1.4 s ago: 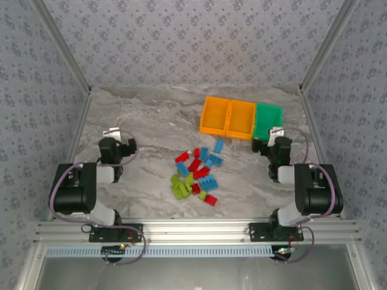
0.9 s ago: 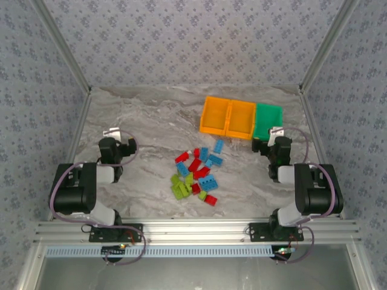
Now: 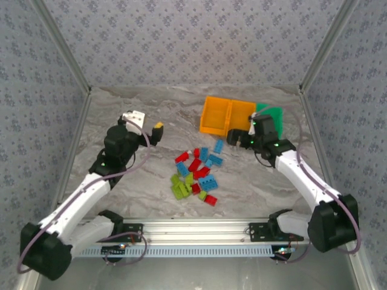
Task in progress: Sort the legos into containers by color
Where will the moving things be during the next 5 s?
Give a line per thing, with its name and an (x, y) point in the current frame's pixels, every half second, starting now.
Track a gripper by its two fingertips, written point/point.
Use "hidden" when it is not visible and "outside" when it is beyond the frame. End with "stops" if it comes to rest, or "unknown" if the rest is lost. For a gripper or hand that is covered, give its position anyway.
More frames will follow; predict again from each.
blue lego brick: (215, 160) hidden hidden hidden hidden hidden hidden (263, 128) stops
robot's left gripper: (135, 116)/(158, 123) (167, 162)/(172, 188) (169, 174)/(170, 201) (170, 175)/(170, 201) (170, 175)/(170, 201) (168, 156)/(176, 182) (164, 151)/(176, 172) (164, 150)/(176, 171) (165, 151)/(176, 174) stops
robot's right gripper: (231, 136)/(251, 140) (211, 164)/(226, 160) (209, 160)/(218, 154) (214, 169)/(224, 163) (215, 162)/(220, 159) (247, 127)/(253, 127) (262, 125)/(269, 128) (262, 116)/(272, 120) (216, 144)/(230, 148) (213, 145)/(224, 147) (223, 148)/(228, 149)

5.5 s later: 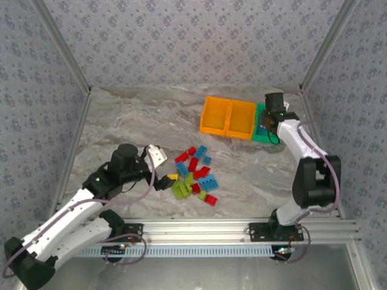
small red lego brick: (192, 150) (192, 150) (192, 150) (192, 150) hidden hidden hidden hidden (209, 117) stops
robot's left gripper: (164, 154)/(176, 175) (161, 150)/(177, 166) (174, 144)/(189, 148) (188, 147)/(197, 150) (189, 148)/(194, 151) (189, 147)/(193, 148) (210, 105)/(214, 107) (211, 107)/(219, 111) (187, 115)/(197, 121) (156, 161)/(164, 181) (153, 177)/(157, 201)
robot's right gripper: (266, 122)/(271, 124) (262, 124)/(270, 129) (229, 133)/(242, 134) (227, 154)/(241, 153) (228, 154)/(242, 154) (226, 156)/(240, 155) (232, 151)/(247, 151) (233, 152)/(248, 152) (212, 170)/(226, 166) (185, 193)/(195, 187) (188, 188)/(191, 186)

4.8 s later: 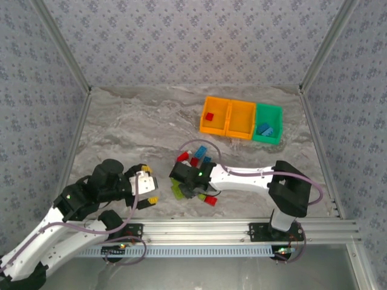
blue lego brick: hidden hidden hidden (182, 169) (182, 169) (182, 170) hidden hidden hidden hidden (264, 121)
robot's left gripper: (152, 174)/(157, 196) (157, 172)/(163, 197) (166, 150)/(181, 169) (157, 146)/(178, 148) (162, 162)/(181, 155) (175, 171)/(186, 165) (180, 166)/(184, 164) (240, 119)/(245, 119) (265, 118)/(269, 119) (260, 117)/(271, 121) (233, 99)/(246, 102)
robot's right gripper: (187, 190)/(193, 186) (192, 175)/(194, 174) (253, 120)/(256, 120) (240, 116)/(248, 118) (223, 126)/(237, 125) (232, 148)/(249, 146) (233, 149)/(250, 147) (259, 149)/(278, 150) (266, 152)/(285, 155) (267, 157)/(287, 161) (256, 157)/(279, 160)

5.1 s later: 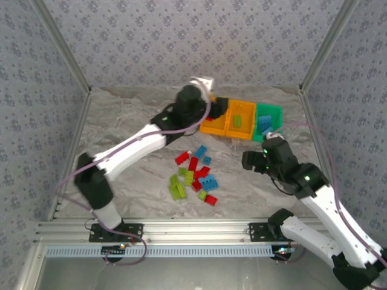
red lego brick: (204, 172) hidden hidden hidden hidden (217, 138) hidden hidden (219, 123) stops
small blue lego brick: (207, 161) hidden hidden hidden (213, 146) stops
robot's left gripper: (213, 96)/(227, 99) (159, 142)/(173, 159) (167, 180)/(167, 205) (174, 178)/(175, 204) (174, 175)/(176, 201) (174, 174)/(176, 200) (166, 158)/(178, 179) (158, 147)/(174, 153) (169, 149)/(185, 153) (167, 148)/(184, 161) (162, 168)/(168, 191)
robot's right gripper: (247, 157)/(268, 159) (208, 168)/(226, 170) (197, 170)/(215, 173) (212, 160)/(232, 156) (216, 164)/(227, 160) (219, 157)/(224, 154) (216, 115)/(221, 114) (221, 115)/(232, 114) (221, 154)/(235, 152) (202, 189)/(219, 184) (192, 188)/(204, 182)

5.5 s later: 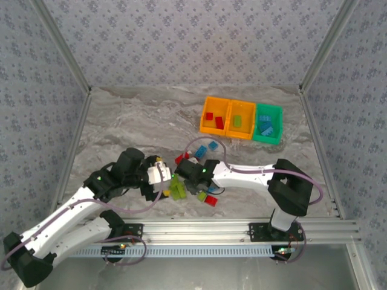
blue lego brick: (200, 152) hidden (200, 152) (200, 152) (200, 152) (200, 152) (201, 153) (209, 152) (226, 146) (267, 128) hidden
robot's left gripper: (163, 166)/(168, 190) (160, 158)/(169, 182) (159, 156)/(169, 179) (155, 150)/(170, 168) (182, 140)/(199, 147) (195, 147)/(208, 152) (200, 151)/(205, 153) (201, 151)/(206, 154) (230, 141)/(234, 143) (266, 121)/(270, 124) (265, 119)/(273, 125)
robot's right gripper: (193, 187)/(199, 184) (214, 133)/(220, 132) (210, 114)/(220, 113) (215, 115)/(228, 114) (225, 154)/(247, 150) (239, 171)/(261, 170) (238, 171)/(261, 172) (238, 170)/(261, 170) (242, 164)/(264, 166) (254, 162)/(278, 167) (257, 167)/(281, 171)

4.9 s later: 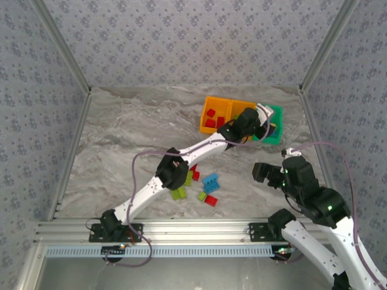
small green lego brick: (202, 196) (202, 196) (202, 196) hidden hidden hidden hidden hidden (244, 128) stops
robot's left gripper: (265, 119)/(273, 126) (230, 108)/(239, 114) (170, 141)/(181, 160) (154, 174)/(160, 199) (155, 175)/(161, 199) (160, 183)/(162, 208) (164, 171)/(170, 195) (168, 145)/(183, 160) (168, 148)/(182, 165) (176, 165)/(179, 188) (174, 166)/(177, 190)
robot's right gripper: (257, 166)/(281, 171) (251, 167)/(274, 171) (209, 198)/(226, 190) (194, 200)/(205, 191) (197, 205)/(205, 196) (198, 199)/(203, 194) (223, 153)/(229, 152) (239, 122)/(247, 123) (226, 128)/(239, 128) (208, 148)/(223, 145) (205, 148)/(212, 145)

